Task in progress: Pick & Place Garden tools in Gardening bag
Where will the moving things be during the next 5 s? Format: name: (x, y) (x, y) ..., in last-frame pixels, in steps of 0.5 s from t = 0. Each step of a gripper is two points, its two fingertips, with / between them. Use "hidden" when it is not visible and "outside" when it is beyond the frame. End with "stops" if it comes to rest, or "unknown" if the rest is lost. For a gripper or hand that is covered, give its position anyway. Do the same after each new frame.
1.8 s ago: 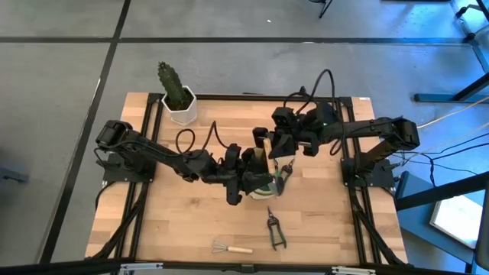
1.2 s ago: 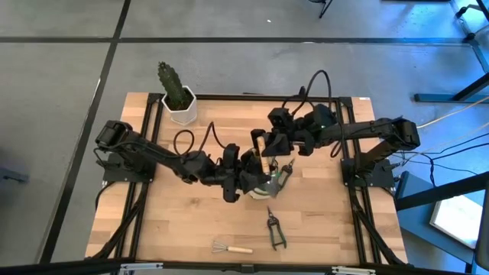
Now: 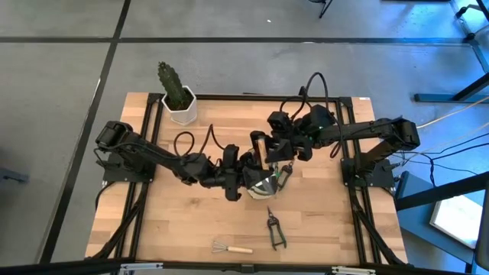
robot's left gripper: (273, 170)/(272, 172) (272, 168)/(272, 170) (269, 163)/(269, 164) (273, 174)/(269, 181) (259, 169)/(261, 179) (264, 145)/(264, 155) (270, 140)/(266, 150) (271, 142)/(267, 152) (270, 145)/(268, 150) (270, 147)/(269, 150) (269, 149)/(268, 151)
robot's right gripper: (266, 162)/(254, 160) (259, 169)/(250, 168) (255, 158)/(254, 157) (261, 165)/(258, 164) (265, 167)/(262, 166) (266, 169)/(264, 167) (267, 170)/(265, 168) (259, 169)/(257, 167) (260, 168)/(257, 167) (262, 169)/(258, 167) (276, 176)/(265, 171)

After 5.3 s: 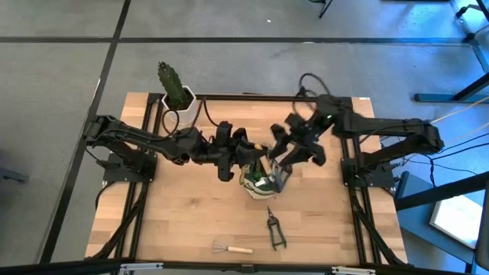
wooden-handled trowel: (267, 169) (263, 173) (246, 179) (237, 171) (240, 167) (245, 171) (245, 166) (245, 167) (246, 170) (247, 172) (248, 174)
robot's left gripper: (267, 150)/(266, 152) (266, 156)/(266, 158) (252, 171)/(251, 174) (242, 165)/(240, 168) (244, 173)/(241, 175) (253, 176)/(250, 177) (252, 168)/(249, 169) (254, 168)/(251, 169) (261, 172)/(259, 174) (260, 172)/(258, 174) (261, 178)/(258, 179)
robot's right gripper: (279, 165)/(269, 158) (285, 135)/(284, 127) (305, 149)/(300, 139) (299, 158)/(299, 148) (295, 162)/(295, 153) (285, 177)/(285, 167) (278, 178)/(279, 168) stops

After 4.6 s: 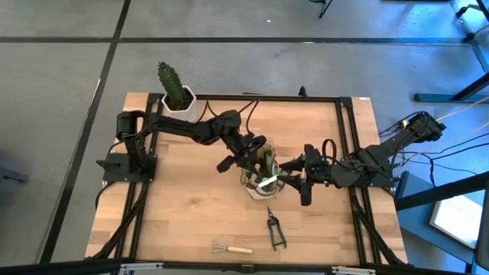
wooden-handled trowel: (248, 173) (248, 174) (249, 176) (250, 177) (253, 175) (256, 171) (258, 167) (261, 165) (261, 158) (260, 150) (260, 144)
beige and green gardening bag: (261, 172) (260, 173) (259, 174) (258, 174) (261, 172) (267, 167) (270, 163) (275, 158) (274, 149) (271, 140) (268, 133)
green pruning shears: (284, 175) (284, 175) (284, 175) (284, 175) (285, 175) (288, 173) (292, 170) hidden hidden (302, 163) (302, 163)
robot's left gripper: (261, 172)/(258, 174) (261, 180)/(259, 182) (260, 183)/(257, 184) (257, 184)/(254, 185) (262, 181)/(259, 182) (266, 179)/(263, 181) (264, 174)/(262, 176) (267, 173)/(265, 175) (272, 160)/(270, 162) (271, 151)/(269, 153) (276, 140)/(275, 143)

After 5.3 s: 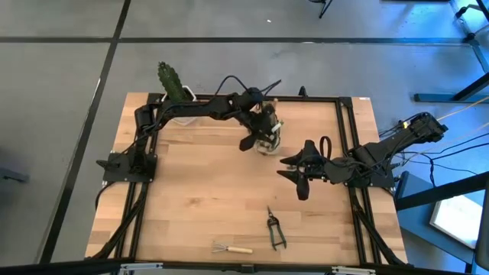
robot's left gripper: (276, 141)/(274, 144) (275, 145)/(273, 147) (275, 145)/(273, 147) (276, 145)/(272, 150) (279, 135)/(274, 145) (273, 115)/(267, 126) (267, 154)/(260, 163) (262, 176)/(263, 187) (269, 179)/(273, 187) (276, 164)/(278, 172) (271, 165)/(274, 174)
robot's right gripper: (278, 172)/(280, 162) (283, 170)/(285, 160) (285, 169)/(286, 159) (286, 172)/(287, 162) (286, 172)/(287, 162) (286, 175)/(287, 167) (288, 187)/(288, 182) (311, 189)/(317, 185) (298, 196)/(300, 190) (294, 174)/(293, 170) (306, 170)/(310, 167)

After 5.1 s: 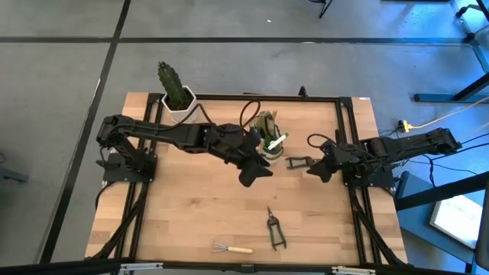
green pruning shears: (303, 162) (303, 162) (303, 162) (303, 162) (303, 162) (304, 162) (304, 161) (303, 176) (290, 150) (312, 90) (295, 91)
robot's left gripper: (270, 166)/(272, 175) (263, 169)/(265, 178) (261, 171)/(263, 180) (260, 174)/(262, 183) (260, 175)/(262, 184) (260, 176)/(261, 186) (259, 179)/(261, 189) (264, 178)/(265, 188) (277, 172)/(275, 184) (272, 146)/(272, 161) (265, 108)/(273, 122)
robot's right gripper: (307, 172)/(311, 168) (309, 175)/(309, 166) (304, 166)/(309, 159) (302, 161)/(308, 157) (304, 165)/(306, 157) (303, 173)/(304, 164) (300, 174)/(302, 166) (302, 180)/(303, 179) (284, 163)/(284, 163) (313, 81)/(312, 82) (296, 81)/(294, 82)

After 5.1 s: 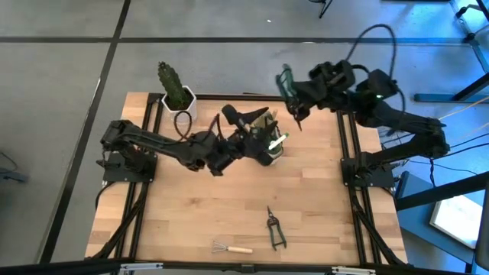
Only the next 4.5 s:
green pruning shears: (290, 94) (285, 80) (280, 66) (279, 59) (276, 62) (268, 65) (263, 66) (252, 67) (242, 73) (243, 91)
robot's left gripper: (268, 109)/(277, 121) (270, 113)/(275, 119) (262, 98)/(267, 104) (269, 78)/(273, 83) (269, 75)/(273, 79) (270, 74)/(273, 78) (272, 73)/(274, 76) (260, 69)/(262, 71) (229, 56)/(231, 58) (252, 93)/(253, 95)
robot's right gripper: (290, 84)/(289, 86) (273, 82)/(272, 84) (283, 51)/(282, 53) (281, 49)/(279, 51) (282, 50)/(280, 51) (271, 54)/(269, 56) (266, 60)/(265, 61) (273, 72)/(261, 80) (279, 122)/(269, 123) (270, 121)/(269, 119)

